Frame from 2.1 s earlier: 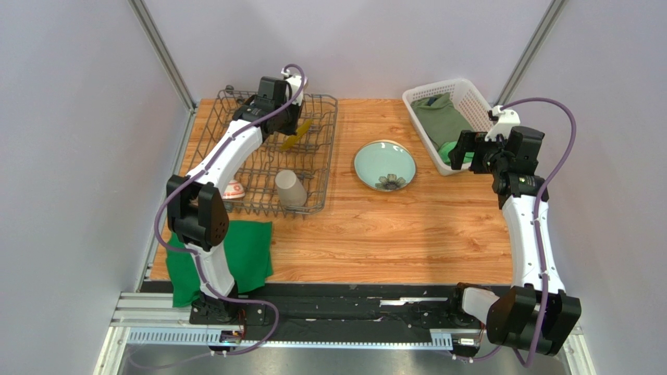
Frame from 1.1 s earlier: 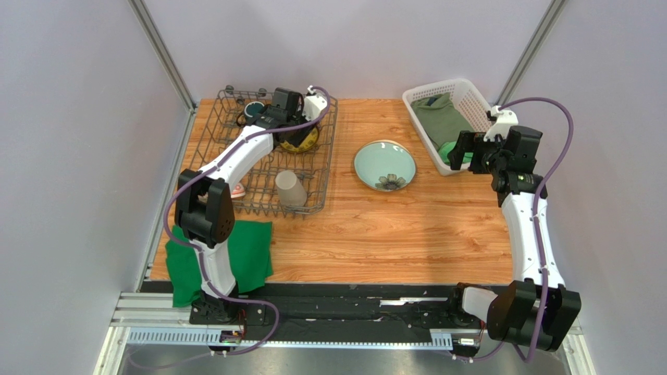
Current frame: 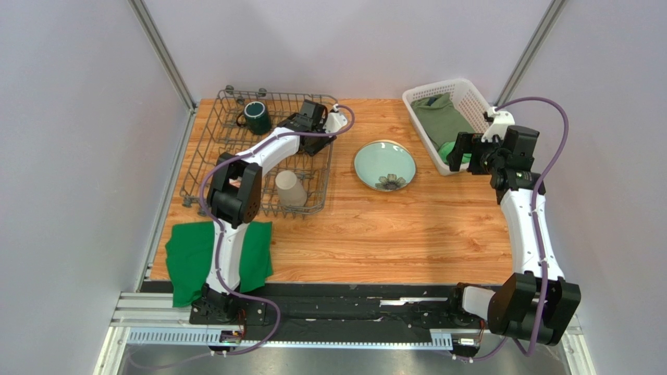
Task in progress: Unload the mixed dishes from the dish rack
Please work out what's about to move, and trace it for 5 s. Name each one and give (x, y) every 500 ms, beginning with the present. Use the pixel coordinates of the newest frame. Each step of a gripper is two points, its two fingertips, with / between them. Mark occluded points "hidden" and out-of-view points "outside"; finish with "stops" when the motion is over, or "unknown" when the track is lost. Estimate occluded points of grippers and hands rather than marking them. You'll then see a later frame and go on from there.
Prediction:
yellow patterned plate: (299, 139) (299, 138) (298, 137) (297, 135) (294, 133) (291, 128) (309, 116) (341, 130) (368, 155) (381, 159) (383, 167)
robot's left gripper: (310, 140)/(317, 150) (310, 141)/(317, 149) (311, 141)/(315, 147) (311, 143)/(312, 145) (309, 139)/(309, 139) (306, 139)/(306, 139) (316, 123)/(316, 123) (355, 154)/(355, 154) (376, 176)/(376, 176) (388, 180)/(388, 180) (388, 187)/(388, 187)

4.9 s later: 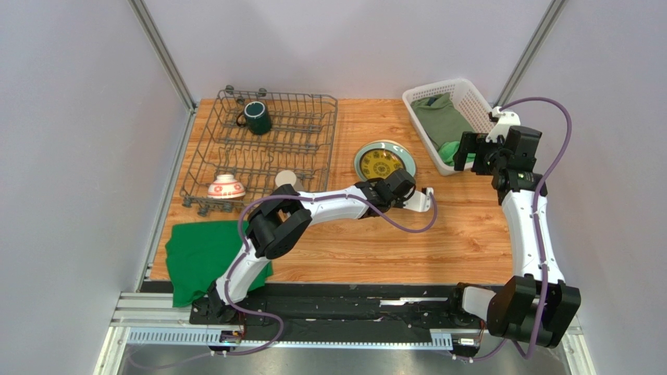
robot's left gripper: (388, 187)/(388, 187) (390, 185)/(390, 185) (390, 180)/(390, 184) (388, 173)/(387, 186) (382, 153)/(384, 171) (364, 133)/(371, 150) (276, 109)/(299, 131) (257, 156)/(280, 176) (269, 168)/(289, 187) (277, 174)/(295, 191) (281, 173)/(297, 188)

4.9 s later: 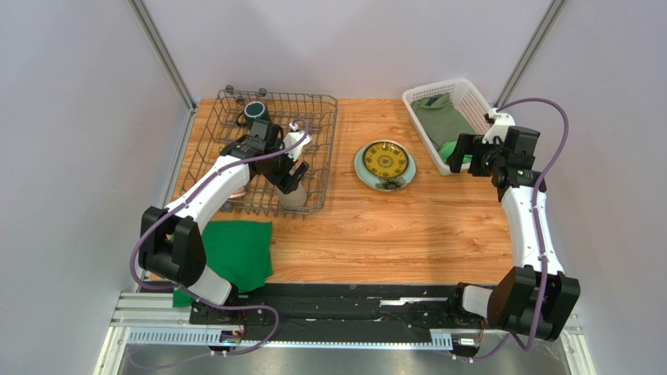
beige cup: (291, 190) (291, 190) (289, 175) (297, 162) (318, 153) (330, 141) (333, 141) (337, 144) (339, 147) stops
robot's left gripper: (280, 172)/(296, 188) (283, 174)/(297, 187) (280, 161)/(294, 175) (276, 147)/(292, 162) (294, 140)/(308, 154) (310, 127)/(320, 139) (312, 128)/(318, 135) (317, 131)/(318, 138) (319, 135)/(319, 141) stops
robot's right gripper: (448, 160)/(478, 161) (448, 160)/(478, 161) (448, 160)/(478, 162) (444, 159)/(472, 161) (423, 154)/(447, 151) (398, 161)/(417, 152) (393, 164)/(406, 153) (373, 165)/(381, 152) (359, 158)/(365, 144) (347, 152)/(350, 143) (347, 148)/(348, 146)

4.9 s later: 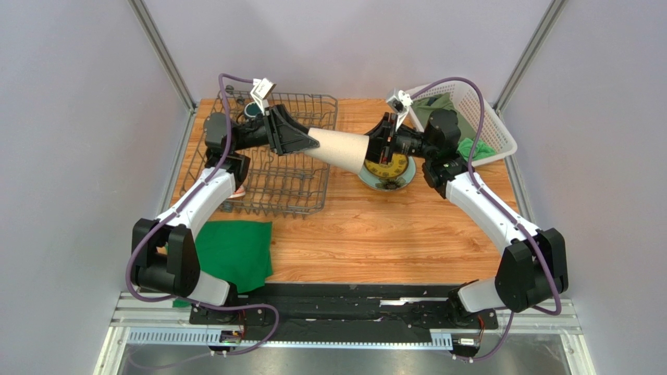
beige cup: (339, 149) (337, 152) (356, 155) (395, 162) (432, 177) (442, 189) stops
robot's left gripper: (320, 138)/(319, 142) (319, 139)/(318, 144) (305, 132)/(306, 138) (292, 119)/(301, 126) (282, 129)/(298, 132) (277, 133)/(295, 138) (276, 134)/(294, 139) (276, 135)/(294, 140) (276, 136)/(294, 141) (273, 135)/(291, 141) (256, 138)/(277, 148)
robot's right gripper: (347, 148)/(348, 145) (350, 149)/(351, 146) (361, 154)/(362, 153) (411, 161)/(414, 159) (454, 181)/(457, 180) (453, 193)/(455, 192) (448, 188)/(450, 188) (448, 188)/(450, 187) (447, 189)/(452, 187) (445, 188)/(455, 183) (452, 174)/(473, 164)

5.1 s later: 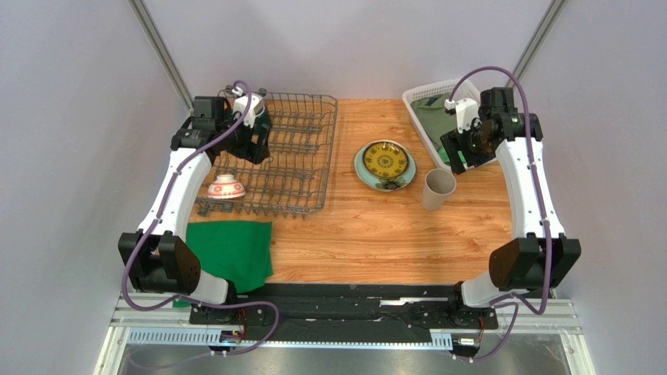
robot's left gripper: (246, 143)/(269, 154) (225, 145)/(248, 158) (228, 147)/(247, 165) (227, 163)/(244, 183) (235, 161)/(250, 184) (238, 169)/(247, 195) (236, 170)/(243, 196) (235, 171)/(242, 197) (234, 172)/(240, 198) (231, 172)/(237, 198) (227, 172)/(234, 198)
robot's right gripper: (454, 170)/(477, 159) (442, 170)/(470, 155) (417, 179)/(442, 161) (404, 189)/(427, 169) (403, 191)/(425, 172) (402, 195)/(424, 176) (401, 196)/(424, 177) stops

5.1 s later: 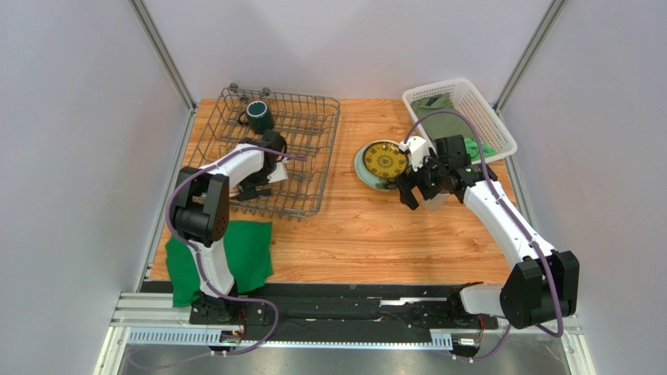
red and white patterned bowl: (221, 185) (220, 185) (220, 185) (220, 184) (222, 181) (230, 166) (249, 154) (285, 148) (313, 145) (327, 148) (331, 153)
robot's left gripper: (226, 172)/(234, 198) (225, 174)/(233, 198) (225, 178)/(232, 199) (226, 178)/(234, 198) (227, 172)/(234, 192) (231, 156)/(241, 176) (247, 142)/(262, 160) (274, 137)/(291, 150) (301, 139)/(315, 147) (314, 138)/(324, 145) (316, 145)/(324, 152)
robot's right gripper: (401, 201)/(422, 182) (401, 202)/(422, 183) (401, 204)/(421, 185) (401, 206)/(421, 187) (401, 208)/(421, 189) (401, 208)/(421, 190) (398, 199)/(420, 182) (386, 160)/(409, 149) (373, 141)/(393, 131) (346, 152)/(359, 138) (339, 152)/(353, 138)

